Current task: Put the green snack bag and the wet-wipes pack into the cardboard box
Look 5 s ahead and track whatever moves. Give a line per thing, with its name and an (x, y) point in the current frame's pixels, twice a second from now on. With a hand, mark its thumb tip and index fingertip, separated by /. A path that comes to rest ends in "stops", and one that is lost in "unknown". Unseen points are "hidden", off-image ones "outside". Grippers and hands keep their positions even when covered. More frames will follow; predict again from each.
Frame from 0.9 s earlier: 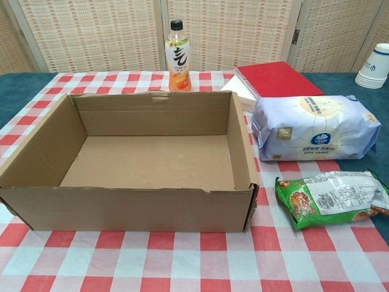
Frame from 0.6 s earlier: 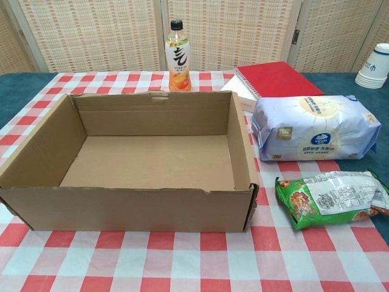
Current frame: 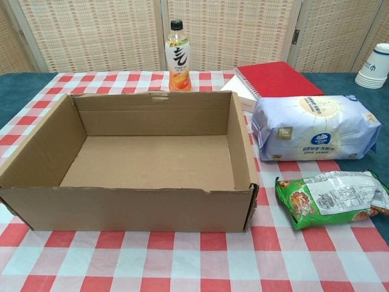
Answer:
green snack bag: (333, 198) (333, 198) (333, 198) (333, 198) (333, 198) (332, 198) (336, 188) (335, 153) (269, 66) (171, 86) (165, 160)
robot hand: outside outside outside (388, 200)/(367, 144) (381, 208)/(347, 154) (363, 213)/(334, 167) (356, 206)/(343, 174) (355, 176)/(348, 141) (293, 86)/(287, 47) (195, 102)/(190, 71) (181, 127)/(134, 62)

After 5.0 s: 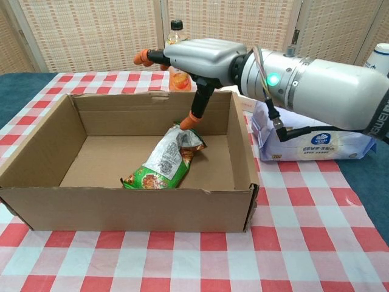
lavender wet-wipes pack: (315, 128) (315, 128) (315, 128) (315, 128) (315, 128) (319, 127) (281, 66) (215, 46) (150, 84) (147, 107) (130, 138)
robot hand: (181, 127)/(134, 62) (280, 103)/(232, 42) (350, 109)/(307, 51) (339, 133)/(301, 81) (323, 148)/(287, 97) (315, 141)/(294, 94) (278, 84)/(257, 35) (216, 65)/(190, 3) (156, 104)/(129, 36) (155, 122)/(117, 55) (171, 92)/(133, 18)

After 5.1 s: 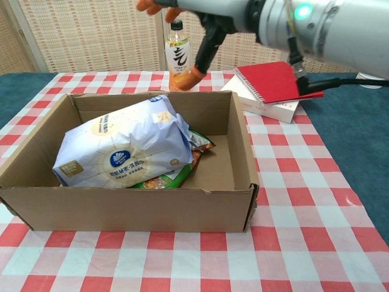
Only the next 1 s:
robot hand: (174, 84)/(137, 8) (365, 61)/(343, 0) outside

